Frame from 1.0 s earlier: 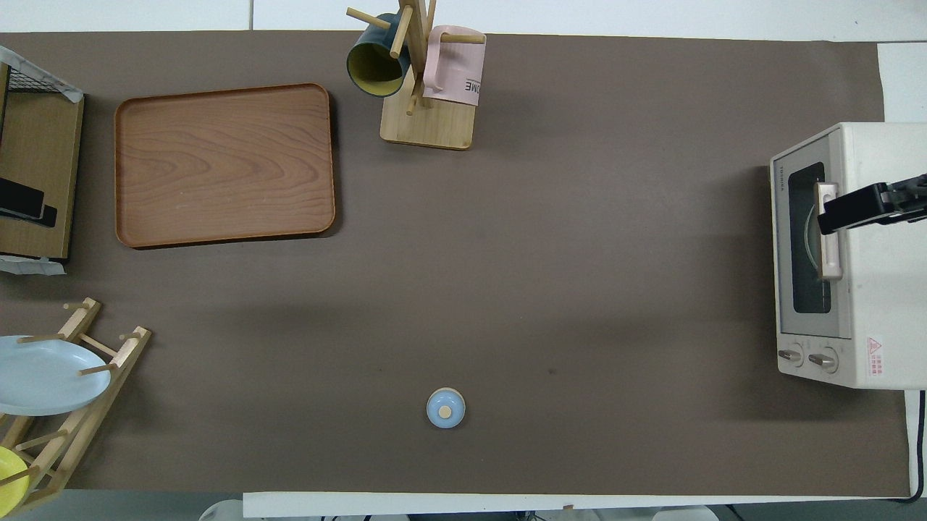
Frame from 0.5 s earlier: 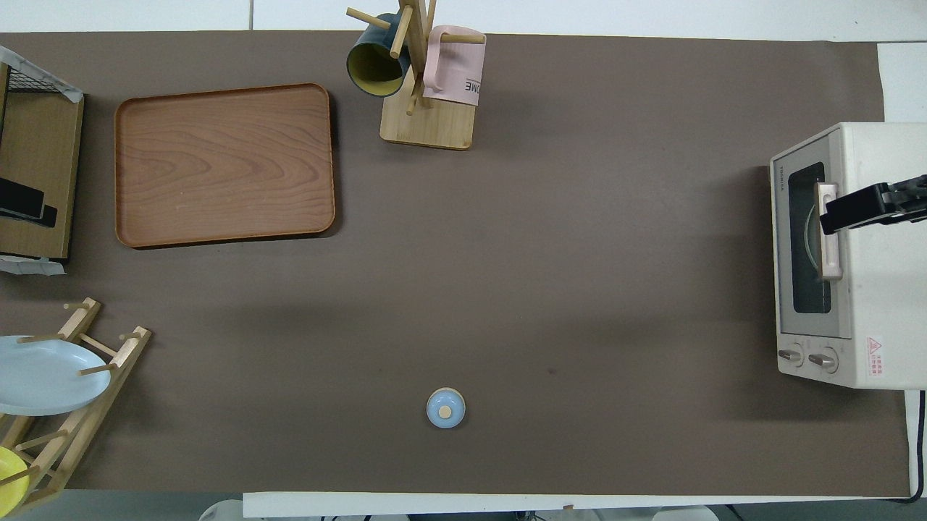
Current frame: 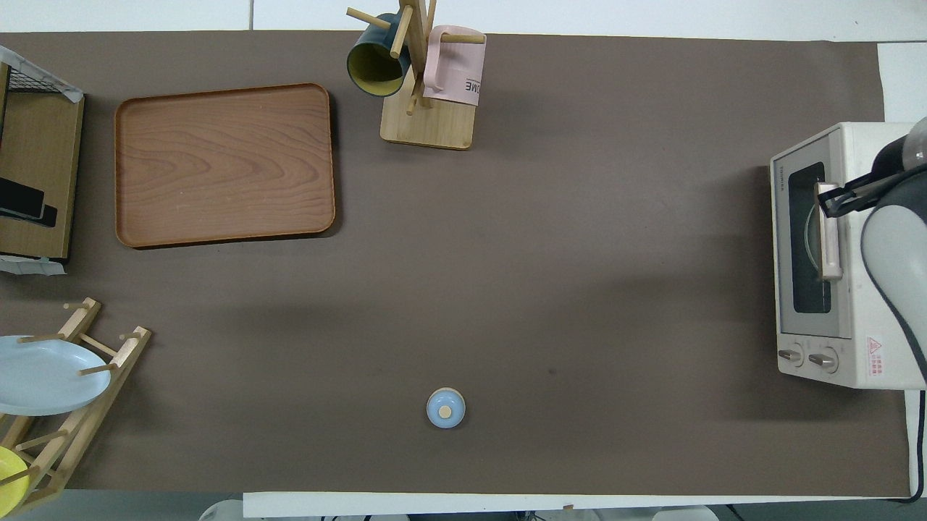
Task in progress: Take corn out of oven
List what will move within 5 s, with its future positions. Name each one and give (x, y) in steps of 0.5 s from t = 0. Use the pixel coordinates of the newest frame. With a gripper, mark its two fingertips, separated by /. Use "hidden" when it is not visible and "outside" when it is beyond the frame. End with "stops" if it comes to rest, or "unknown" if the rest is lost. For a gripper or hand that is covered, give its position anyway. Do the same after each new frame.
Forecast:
toaster oven door with glass window: (808, 234) (808, 234) (789, 236) (749, 242) (730, 246) stops
light green plate: hidden hidden hidden hidden (808, 239) (808, 239) hidden hidden hidden (461, 271) (451, 267)
yellow corn cob: hidden hidden hidden hidden (813, 246) (813, 246) hidden hidden hidden (477, 265) (457, 263)
left gripper: (56, 210)/(54, 226) (56, 210)/(54, 226) (56, 210)/(54, 226) (56, 210)/(54, 226) (56, 210)/(54, 226) (56, 210)/(54, 226) (56, 210)/(54, 226) (56, 210)/(54, 226) (56, 210)/(54, 226) (42, 211)/(39, 227) (86, 218)/(85, 233)
right gripper: (818, 197)/(826, 216) (809, 207)/(815, 223) (783, 211)/(790, 225) (715, 212)/(725, 223) (701, 210)/(709, 223) (738, 207)/(742, 224) (763, 217)/(766, 231) (744, 216)/(747, 230) (555, 239)/(560, 250) (419, 252)/(424, 263) (410, 238)/(419, 253)

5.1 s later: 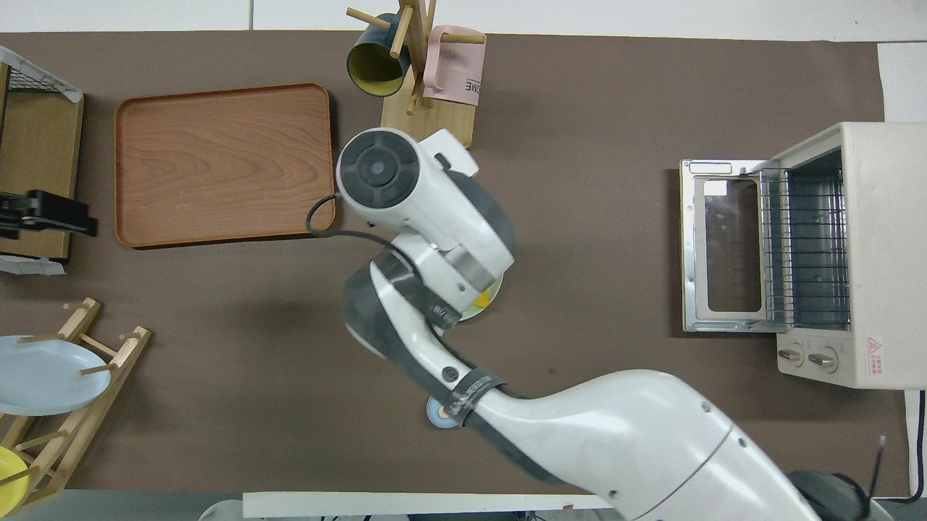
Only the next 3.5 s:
toaster oven door with glass window: (730, 246) (730, 246) (730, 246) (748, 243) (780, 237) (808, 234) stops
light green plate: (449, 266) (449, 266) (449, 266) (426, 256) (345, 218) (263, 174) (255, 161) (255, 161)
yellow corn cob: (452, 262) (452, 262) (452, 262) (430, 251) (348, 212) (267, 167) (258, 153) (258, 153)
left gripper: (97, 220)/(96, 234) (412, 264)/(415, 276) (445, 273)/(448, 284) (411, 252)/(414, 262) (311, 212)/(315, 228) (211, 175)/(212, 198) (175, 170)/(152, 191) (58, 195)/(59, 210)
right gripper: (408, 234)/(417, 250) (629, 202)/(638, 218) (674, 215)/(684, 227) (710, 213)/(719, 224) (777, 199)/(784, 213) (841, 191)/(847, 208) (857, 202)/(863, 220) (840, 200)/(846, 217)

